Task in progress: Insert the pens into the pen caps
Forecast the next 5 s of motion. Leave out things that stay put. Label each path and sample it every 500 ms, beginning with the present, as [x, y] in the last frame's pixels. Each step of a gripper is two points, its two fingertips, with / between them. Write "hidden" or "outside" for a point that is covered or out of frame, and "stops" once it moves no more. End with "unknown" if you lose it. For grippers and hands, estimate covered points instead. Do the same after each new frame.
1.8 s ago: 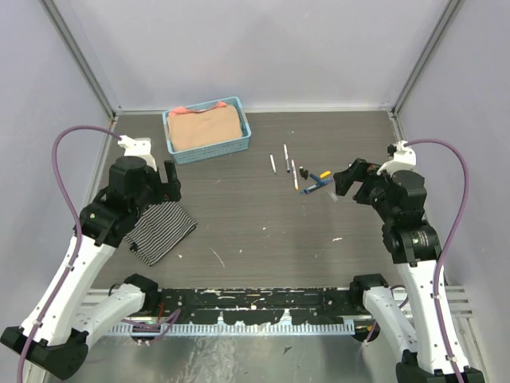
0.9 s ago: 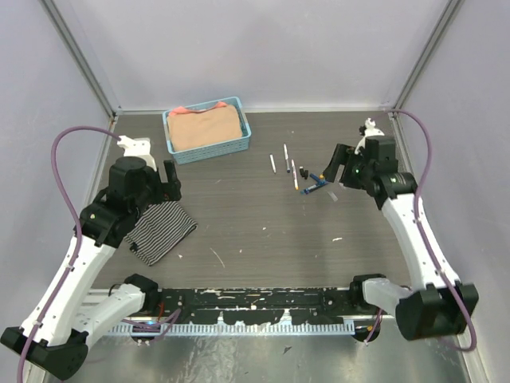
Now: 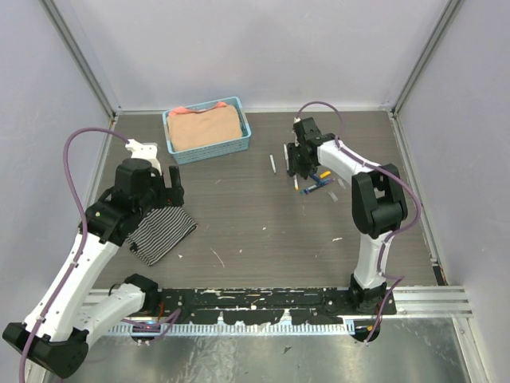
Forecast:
white pen with orange end: [294, 175] [294, 175] [294, 174] [293, 173] [281, 185] [262, 231] [248, 242] [241, 243] [239, 243] stops
robot's left gripper: [152, 190]/[182, 190] [152, 190]/[182, 190] [153, 190]/[182, 190] [153, 190]/[182, 190] [153, 191]/[183, 189] [152, 194]/[181, 191] [152, 197]/[181, 194] [151, 198]/[180, 195] [152, 198]/[181, 195] [167, 206]/[194, 202] [206, 234]/[232, 232]
robot's right gripper: [291, 175]/[302, 174] [292, 179]/[300, 178] [293, 180]/[297, 180] [295, 176]/[298, 175] [278, 188]/[281, 188] [261, 240]/[267, 239] [241, 240]/[255, 237] [241, 240]/[248, 239] [234, 240]/[246, 238] [246, 217]/[260, 216] [277, 213]/[291, 214]

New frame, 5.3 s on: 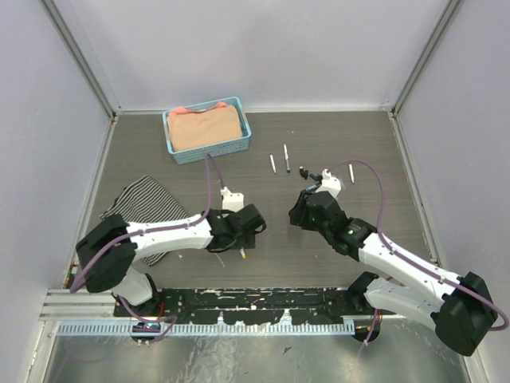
white pen with orange end: [237, 243] [234, 243] [237, 243] [240, 243] [245, 243] hidden [264, 229] [264, 228] [265, 228] [260, 222] [241, 201]
robot's left gripper: [225, 241]/[248, 241] [234, 244]/[248, 243] [235, 247]/[244, 246] [238, 246]/[239, 246] [250, 244]/[251, 244] [258, 242]/[258, 242] [261, 243]/[262, 243] [257, 241]/[268, 245] [261, 242]/[266, 244] [260, 242]/[260, 242] [240, 213]/[240, 213]
robot's right gripper: [290, 213]/[304, 215] [295, 216]/[309, 219] [295, 217]/[309, 219] [288, 218]/[301, 221] [275, 225]/[284, 230] [268, 223]/[277, 227] [266, 227]/[271, 230] [265, 226]/[266, 226] [264, 224]/[265, 224] [267, 214]/[274, 216] [300, 187]/[315, 191]

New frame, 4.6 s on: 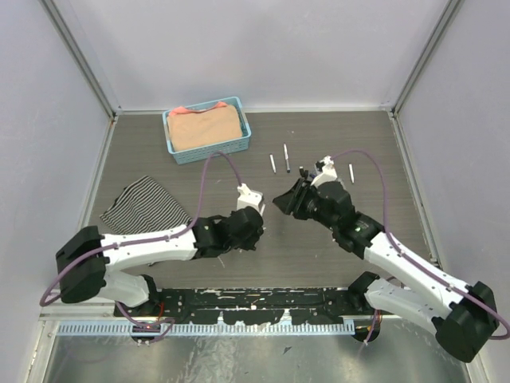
white pen with orange end: [258, 220] [235, 194] [224, 196] [215, 200] stops
orange pen cap: hidden hidden hidden [325, 174] [325, 174] [325, 174] [325, 174] [322, 173] [311, 183] [298, 211] [291, 246]
robot's left gripper: [255, 236]/[255, 236] [236, 212]/[236, 212] [219, 213]/[219, 213] [210, 217]/[210, 217] stops
robot's right gripper: [275, 200]/[284, 202] [306, 184]/[321, 187] [316, 164]/[327, 169] [320, 161]/[332, 167] [325, 170]/[336, 175] [324, 170]/[334, 175] [324, 171]/[331, 174] [324, 170]/[327, 172] [319, 171]/[322, 173] [298, 209]/[301, 209] [289, 240]/[293, 240]

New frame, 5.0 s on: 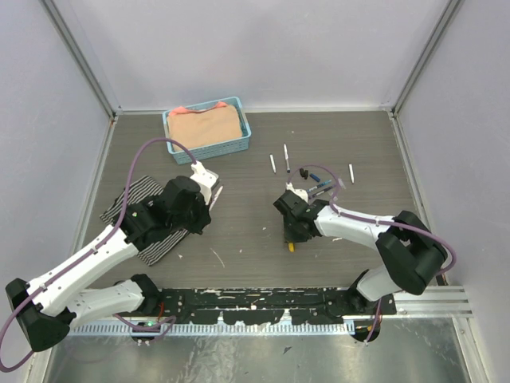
white pen with orange end: [214, 202] [214, 202] [214, 202] [214, 202] [215, 202] [218, 200] [226, 197] [240, 197] [258, 199] [267, 201] [269, 203]
orange pen cap: [291, 247] [291, 247] [289, 247] [288, 247] [287, 247] [286, 248] [281, 234] [280, 210] [286, 188] [287, 179] [286, 177]
robot's left gripper: [207, 218]/[207, 218] [207, 218]/[207, 218] [207, 218]/[207, 218] [207, 218]/[207, 218] [208, 219]/[208, 219] [211, 218]/[211, 218] [221, 215]/[221, 215] [241, 216]/[241, 216] [259, 217]/[259, 217] [264, 219]/[264, 219] [266, 222]/[266, 222]
robot's right gripper: [289, 240]/[293, 240] [286, 242]/[295, 242] [285, 244]/[293, 243] [284, 245]/[292, 244] [285, 245]/[291, 244] [285, 246]/[289, 245] [280, 231]/[284, 231] [277, 197]/[281, 198] [289, 178]/[291, 179] [289, 173]/[292, 174] [287, 172]/[290, 173]

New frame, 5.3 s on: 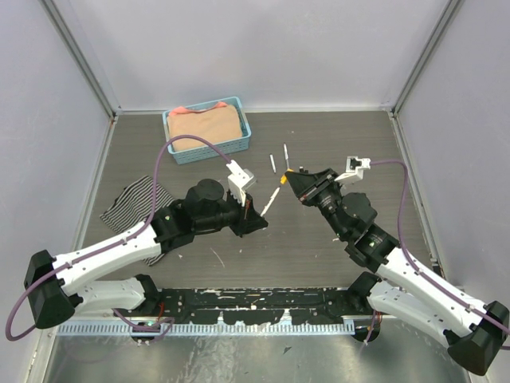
white pen with orange end: [269, 203] [270, 204] [270, 204] [270, 204] [270, 204] [270, 203] [270, 202] [270, 197] [270, 193] [268, 191] [266, 194]
orange pen cap: [285, 177] [285, 177] [285, 178] [285, 179] [284, 179] [284, 180] [283, 181] [282, 178] [280, 175] [277, 174] [275, 177]
robot's left gripper: [266, 222]/[266, 222] [266, 223]/[266, 223] [266, 223]/[266, 223] [266, 222]/[266, 222] [266, 222]/[266, 222] [266, 222]/[266, 222] [266, 222]/[266, 222] [267, 218]/[267, 218] [272, 209]/[272, 209] [266, 209]/[266, 209] [265, 210]/[265, 210]
robot's right gripper: [288, 172]/[290, 173] [288, 172]/[290, 173] [288, 173]/[290, 174] [287, 174]/[289, 175] [286, 174]/[288, 175] [286, 175]/[288, 176] [285, 177]/[287, 178] [280, 180]/[282, 181] [279, 181]/[287, 183] [286, 163]/[299, 166] [270, 166]/[281, 168]

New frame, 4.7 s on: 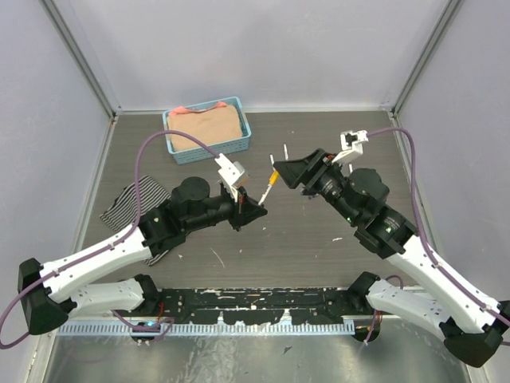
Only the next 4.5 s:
white pen with orange end: [266, 193] [266, 195] [266, 195] [265, 191] [264, 193] [260, 198] [254, 191] [240, 198] [218, 199] [214, 200]
orange pen cap: [275, 176] [274, 178] [274, 178] [273, 175] [274, 176] [271, 181] [262, 173] [250, 183] hidden hidden
robot's left gripper: [265, 209]/[265, 209] [266, 210]/[266, 210] [266, 210]/[266, 210] [265, 204]/[265, 204] [263, 205]/[263, 205] [261, 210]/[261, 210] [255, 206]/[255, 206] [235, 213]/[235, 213] [215, 208]/[215, 208] [215, 210]/[215, 210]
robot's right gripper: [276, 163]/[289, 165] [270, 168]/[279, 169] [272, 168]/[274, 168] [272, 163]/[273, 163] [268, 168]/[270, 169] [269, 172]/[272, 173] [262, 175]/[280, 172] [290, 153]/[309, 155] [296, 187]/[311, 190] [302, 199]/[318, 201]

